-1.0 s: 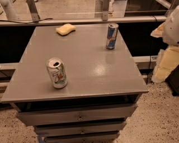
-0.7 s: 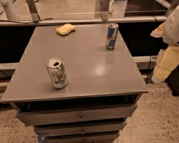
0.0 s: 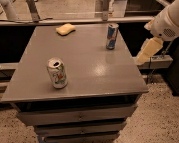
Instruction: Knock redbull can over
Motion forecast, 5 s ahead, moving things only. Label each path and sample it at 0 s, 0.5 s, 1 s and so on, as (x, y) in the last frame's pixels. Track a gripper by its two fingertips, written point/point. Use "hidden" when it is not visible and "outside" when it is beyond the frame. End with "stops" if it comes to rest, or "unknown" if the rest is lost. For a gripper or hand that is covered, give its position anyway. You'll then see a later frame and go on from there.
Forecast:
blue and silver Red Bull can: (112, 36) (112, 36) (112, 36) (112, 36) (111, 36) (111, 35) (110, 35) (101, 31) (93, 28) (84, 32) (77, 41)
robot gripper: (138, 63)/(145, 27) (125, 56)/(134, 27) (112, 48)/(123, 27) (102, 43)/(114, 27) (98, 40)/(111, 25) (99, 39)/(109, 27) (100, 35)/(106, 29) (93, 32)/(95, 24) (85, 29)/(85, 19) (77, 37)/(75, 26) (71, 49)/(69, 38)

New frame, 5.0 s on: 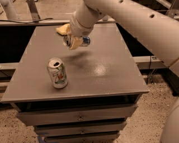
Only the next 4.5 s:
blue and silver Red Bull can: (77, 41) (80, 43) (86, 44) (91, 44) (93, 43) (94, 44) (95, 45) stops
robot gripper: (71, 49)/(69, 38) (75, 51)/(72, 40) (81, 52)/(77, 41) (86, 52)/(83, 41) (88, 51)/(85, 41) (89, 51)/(85, 38) (93, 51)/(85, 31) (96, 49)/(88, 25) (103, 48)/(98, 22) (115, 50)/(116, 27)

